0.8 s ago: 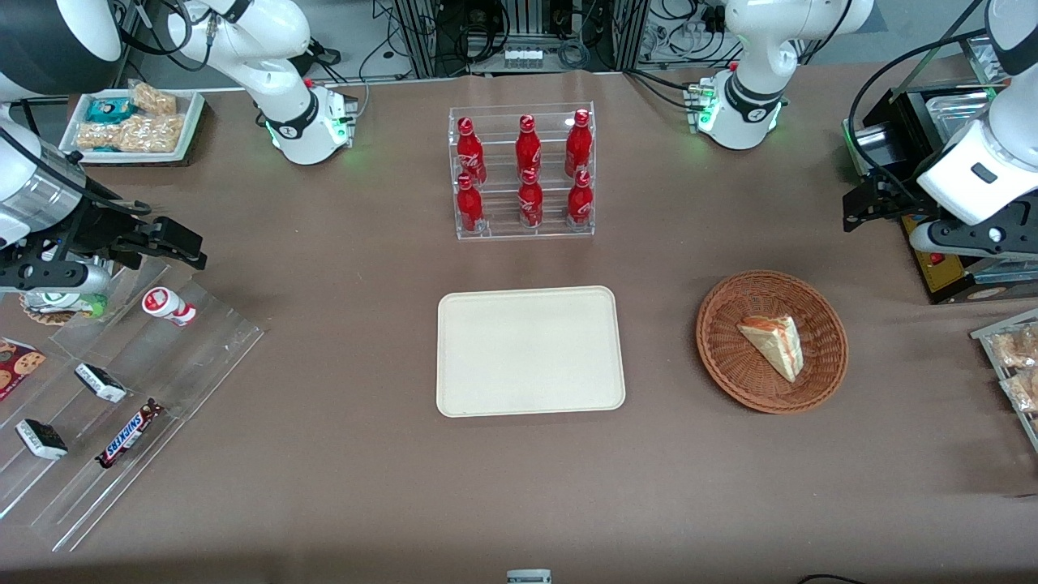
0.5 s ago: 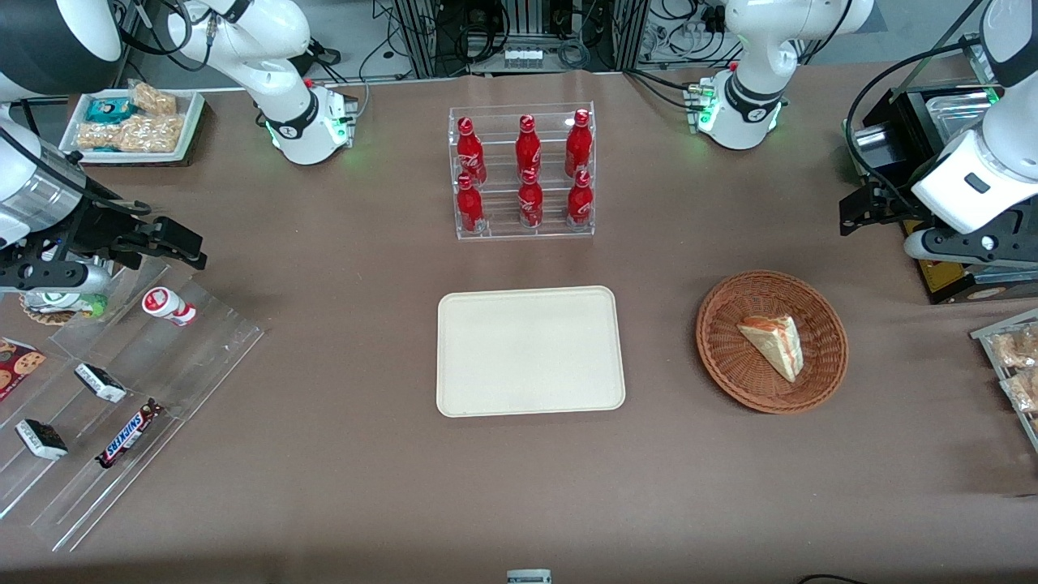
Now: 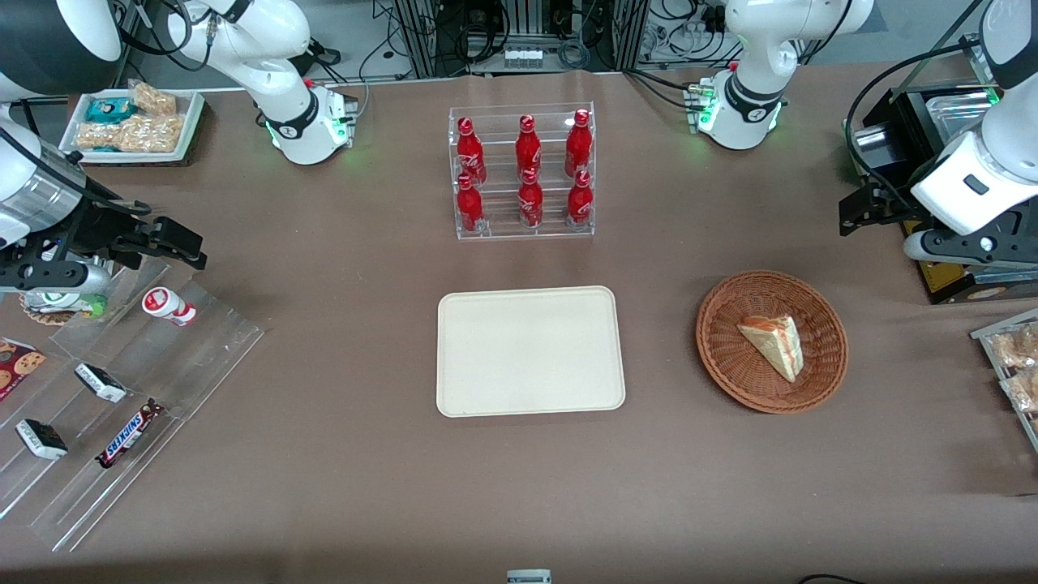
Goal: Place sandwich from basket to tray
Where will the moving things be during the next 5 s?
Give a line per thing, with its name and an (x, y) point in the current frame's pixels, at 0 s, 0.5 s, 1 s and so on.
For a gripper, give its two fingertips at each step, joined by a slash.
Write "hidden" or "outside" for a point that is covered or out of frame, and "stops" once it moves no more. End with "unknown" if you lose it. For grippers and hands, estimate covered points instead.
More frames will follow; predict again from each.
triangular sandwich: (775, 344) (775, 344) (775, 344) (775, 344) (775, 344) (772, 346) (722, 348) (624, 354) (555, 354) (525, 350) (524, 350)
gripper: (844, 230)/(911, 235) (824, 255)/(886, 259) (782, 292)/(834, 295) (772, 324)/(811, 303) (769, 342)/(798, 317) (779, 345)/(789, 335) (732, 343)/(742, 336) (617, 344)/(624, 342) (535, 339)/(543, 338) (523, 339)/(531, 338) (509, 338)/(549, 335)

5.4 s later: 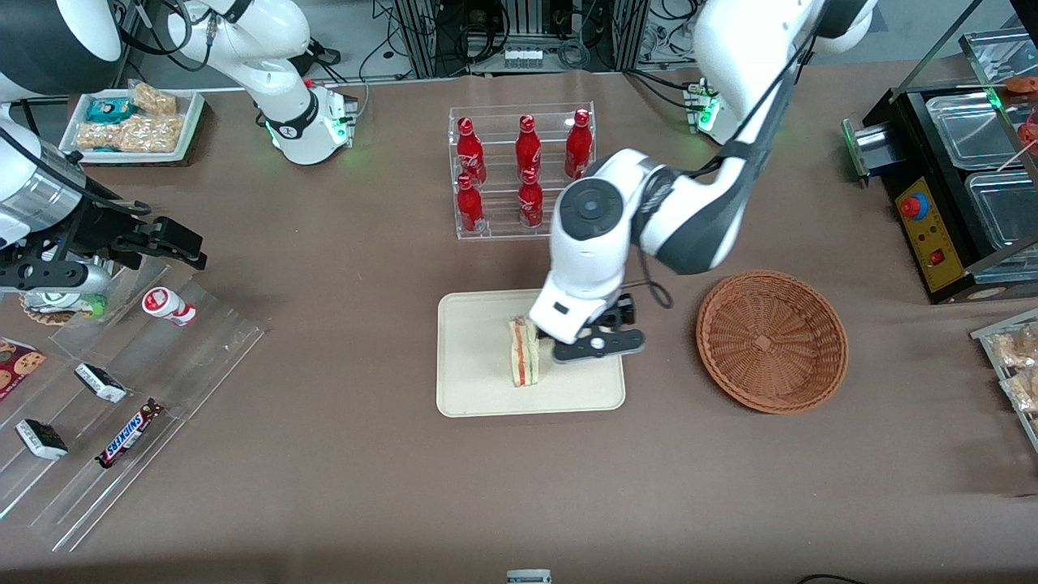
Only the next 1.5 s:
gripper: (560, 341)/(611, 332) (659, 339)/(714, 329) (758, 303)/(817, 298) (826, 253)/(894, 257)

